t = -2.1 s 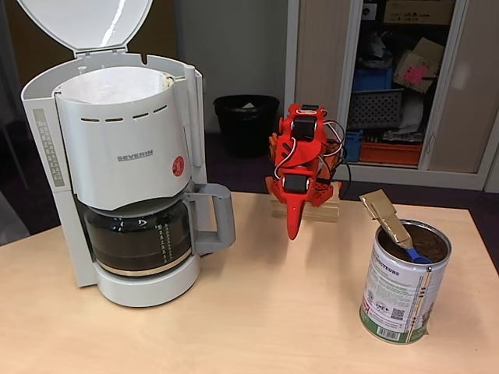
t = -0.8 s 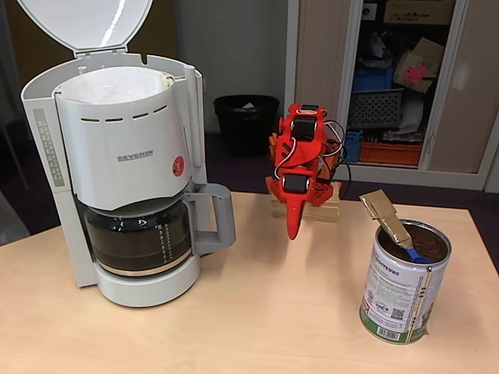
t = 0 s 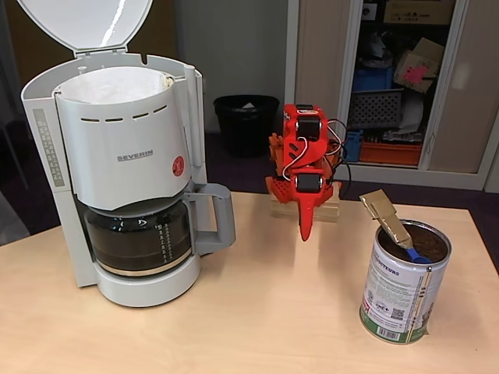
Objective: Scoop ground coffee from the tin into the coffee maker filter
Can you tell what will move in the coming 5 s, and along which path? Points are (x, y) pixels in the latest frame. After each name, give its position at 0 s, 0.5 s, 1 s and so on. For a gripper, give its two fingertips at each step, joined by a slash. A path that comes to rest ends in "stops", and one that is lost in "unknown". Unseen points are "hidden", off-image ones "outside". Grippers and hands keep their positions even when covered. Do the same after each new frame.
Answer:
blue scoop with taped handle: (397, 230) (397, 230) (397, 230) (397, 230) (397, 230) (397, 230) (397, 230) (397, 230) (397, 230) (395, 221) (391, 213)
gripper: (304, 239)/(304, 239) (326, 235)/(326, 235) (340, 229)/(344, 220) (344, 203)/(350, 193) (361, 212)/(373, 205) (378, 218)/(391, 211) (381, 224)/(393, 216) (384, 227)/(395, 221) (388, 225)/(389, 224) (388, 215)/(389, 214) (384, 200)/(385, 200)

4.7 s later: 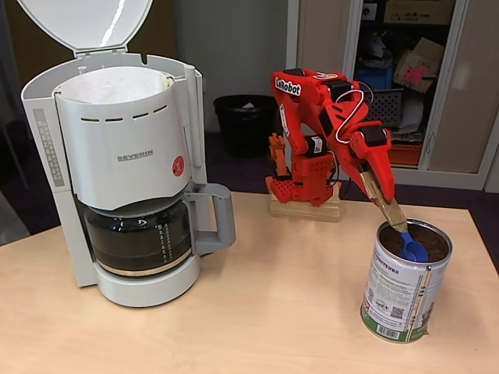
blue scoop with taped handle: (394, 215) (389, 211) (388, 212) (393, 219) (399, 221) (405, 220) (413, 218) (419, 215) (416, 211) (408, 209) (400, 207)
gripper: (385, 205)/(386, 204) (384, 198)/(386, 197) (374, 202)/(375, 201) (386, 209)/(388, 209) (396, 212)/(397, 211) (403, 209)/(404, 209) (413, 208)/(414, 208) (421, 203)/(423, 203) (414, 201)/(416, 200) (394, 209)/(395, 209) (385, 207)/(387, 206)

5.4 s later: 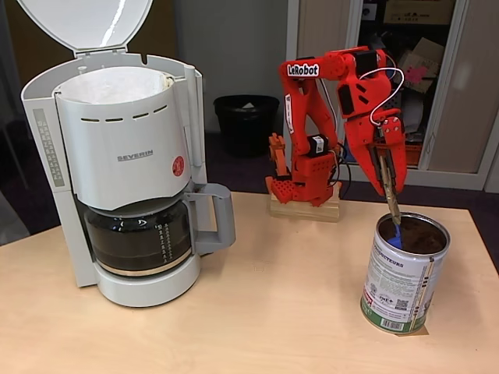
blue scoop with taped handle: (393, 206) (395, 206) (397, 206) (407, 194) (395, 191) (396, 179) (392, 158) (386, 130) (364, 106) (331, 86) (299, 66)
gripper: (388, 194)/(390, 194) (389, 205)/(390, 204) (392, 192)/(393, 192) (401, 186)/(402, 185) (390, 180)/(391, 179) (391, 169)/(392, 168) (390, 158)/(391, 157) (386, 127)/(386, 125) (361, 93)/(361, 91) (316, 82)/(316, 80) (306, 55)/(306, 53)

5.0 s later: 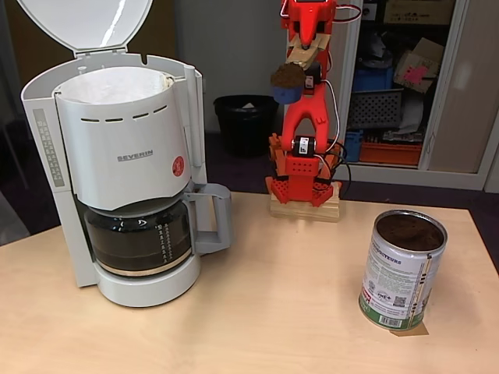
blue scoop with taped handle: (299, 66) (259, 43) (209, 42) (167, 29) (155, 22) (157, 27) (161, 30) (162, 33) (160, 34) (162, 25) (168, 10)
gripper: (306, 55)/(306, 53) (291, 26)/(291, 24) (237, 28)/(237, 26) (171, 17)/(171, 15) (179, 15)/(178, 13) (177, 22)/(176, 20) (184, 22)/(183, 21) (180, 31)/(180, 29) (180, 30)/(180, 29) (187, 18)/(186, 18) (191, 5)/(190, 6)

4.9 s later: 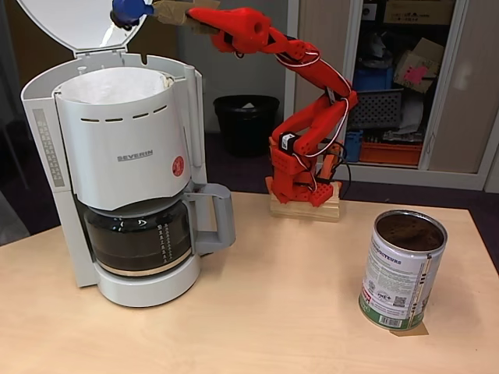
blue scoop with taped handle: (167, 12) (173, 2) (161, 17) (161, 8) (169, 4) (225, 19) (343, 50) (395, 132) (395, 175) (382, 195) (400, 199)
gripper: (190, 6)/(189, 7) outside (184, 10)/(183, 11) outside outside (250, 22)/(249, 20) (355, 63)/(355, 61) (394, 131)/(394, 130) (379, 188)/(380, 187) (378, 183)/(378, 183) (396, 187)/(397, 187)

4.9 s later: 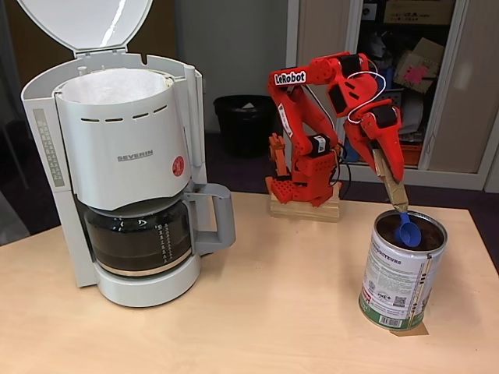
blue scoop with taped handle: (397, 197) (410, 207) (413, 217) (415, 224) (412, 224) stops
ground coffee tin: (402, 270) (402, 270) (407, 272) (411, 274) (411, 274) (411, 274) (413, 276) (414, 276) (412, 273) stops
gripper: (393, 185)/(394, 184) (408, 197)/(409, 197) (416, 208)/(417, 208) (411, 215)/(412, 214) (406, 213)/(406, 213) (405, 217)/(406, 217) (409, 220)/(410, 220) (409, 221)/(416, 218) (407, 218)/(414, 216) (406, 216)/(413, 215) (410, 215)/(416, 213)

